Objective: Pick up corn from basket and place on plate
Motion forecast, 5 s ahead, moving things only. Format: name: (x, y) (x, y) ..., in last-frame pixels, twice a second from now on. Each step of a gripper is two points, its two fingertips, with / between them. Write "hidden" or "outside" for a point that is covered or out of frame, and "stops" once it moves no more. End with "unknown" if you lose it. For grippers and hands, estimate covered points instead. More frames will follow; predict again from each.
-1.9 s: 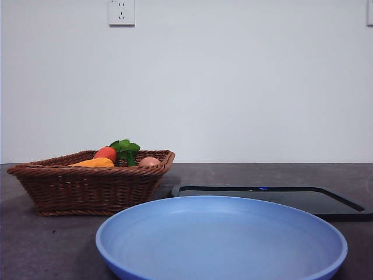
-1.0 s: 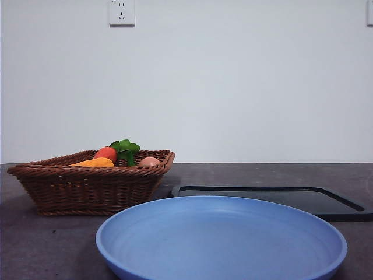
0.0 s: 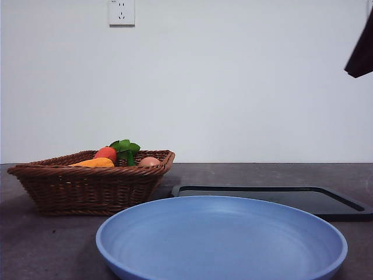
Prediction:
blue plate: (221, 243) (221, 243) (221, 243) (218, 243) (232, 176) (248, 68) (255, 46) (262, 60) (250, 126) (232, 138) (226, 134)
orange-yellow corn cob: (90, 169) (90, 169) (90, 169) (90, 169) (90, 169) (90, 169) (90, 169) (91, 168) (128, 97) (191, 107) (216, 123)
left gripper: outside (5, 25)/(17, 0) (5, 25)/(17, 0) (6, 25)/(18, 0) (16, 64)/(50, 40) (56, 136)/(95, 130) (68, 170)/(102, 171) (73, 169)/(100, 174) (108, 96)/(144, 98) (175, 106)/(214, 109) (198, 122)/(248, 120)
right gripper: (349, 74)/(372, 96) (318, 95)/(346, 120) (285, 180)/(316, 196) (283, 224)/(303, 223) (303, 158)/(322, 154) (335, 57)/(354, 60) (347, 36)/(367, 41) (350, 51)/(370, 56) (321, 108)/(337, 108) (298, 127)/(312, 125) (292, 126)/(305, 124)

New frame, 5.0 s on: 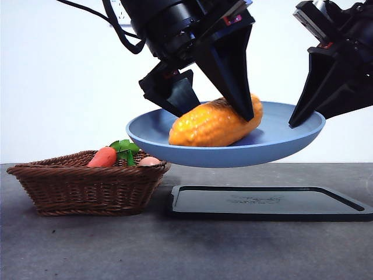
blue plate: (226, 134) (223, 125) (228, 126) (255, 128) (258, 159) (257, 182) (257, 188) stops
orange-yellow corn cob: (216, 123) (216, 113) (242, 117) (261, 125) (263, 158) (261, 178) (261, 184) stops
left gripper: (198, 123)/(249, 120) (195, 106)/(247, 101) (208, 70)/(249, 42) (205, 29)/(245, 1) (199, 3)/(239, 0) (197, 3)/(237, 0) (196, 4)/(235, 0) (191, 2)/(231, 0) outside outside outside
right gripper: (291, 126)/(305, 124) (289, 123)/(304, 121) (296, 122)/(308, 122) (315, 126)/(326, 126) (311, 159)/(320, 157) (309, 181)/(319, 181) (318, 155)/(339, 166) (340, 47)/(357, 64) (351, 20)/(357, 25) (339, 15)/(345, 20) (329, 9)/(334, 15)

